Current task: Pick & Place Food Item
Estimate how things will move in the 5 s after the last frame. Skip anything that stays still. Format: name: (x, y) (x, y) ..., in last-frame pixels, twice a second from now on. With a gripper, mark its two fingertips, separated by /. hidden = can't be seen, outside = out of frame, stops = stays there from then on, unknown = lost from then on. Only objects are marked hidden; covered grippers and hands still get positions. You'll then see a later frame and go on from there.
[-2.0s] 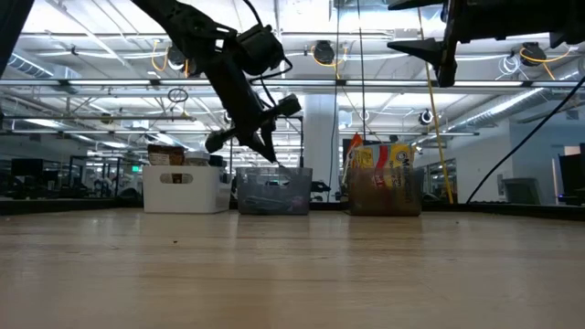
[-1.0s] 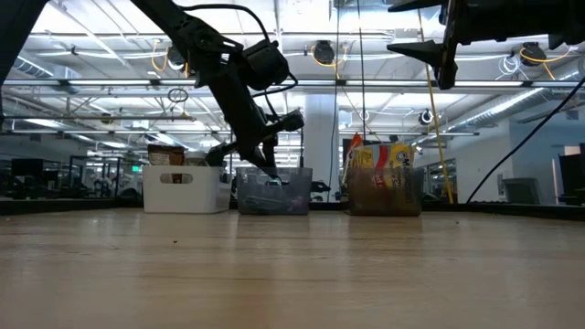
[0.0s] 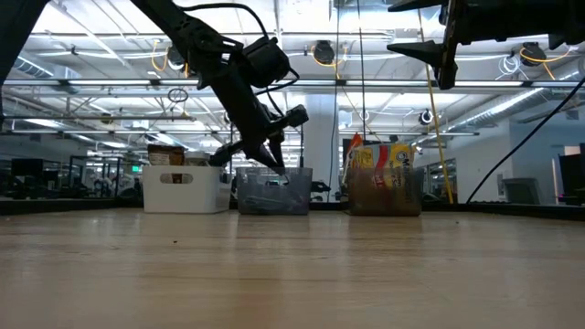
robot's left gripper: (284, 172)/(287, 170) (280, 176)/(294, 168) (281, 170)/(298, 160) (300, 122)/(314, 113) (304, 95)/(315, 81) outside outside outside outside outside (137, 15)/(136, 14)
robot's right gripper: (387, 13)/(387, 47) (387, 13)/(387, 47) (387, 13)/(387, 47) (387, 13)/(387, 47) (389, 1)/(386, 35) outside outside outside (456, 32)/(456, 32) (444, 60)/(444, 60) (442, 70)/(442, 70)

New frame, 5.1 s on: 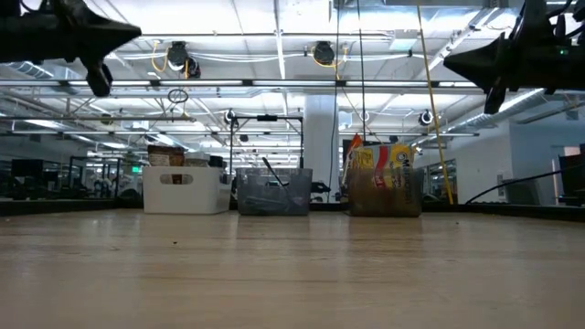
robot's left gripper: (143, 32)/(143, 31) (151, 67)/(150, 65) (152, 100)/(153, 98) (157, 103)/(158, 101) stops
robot's right gripper: (442, 70)/(442, 70) (442, 71)/(442, 71) (442, 71)/(442, 71) (441, 74)/(441, 74) (441, 81)/(441, 81) (440, 102)/(440, 102) (441, 109)/(441, 109) stops

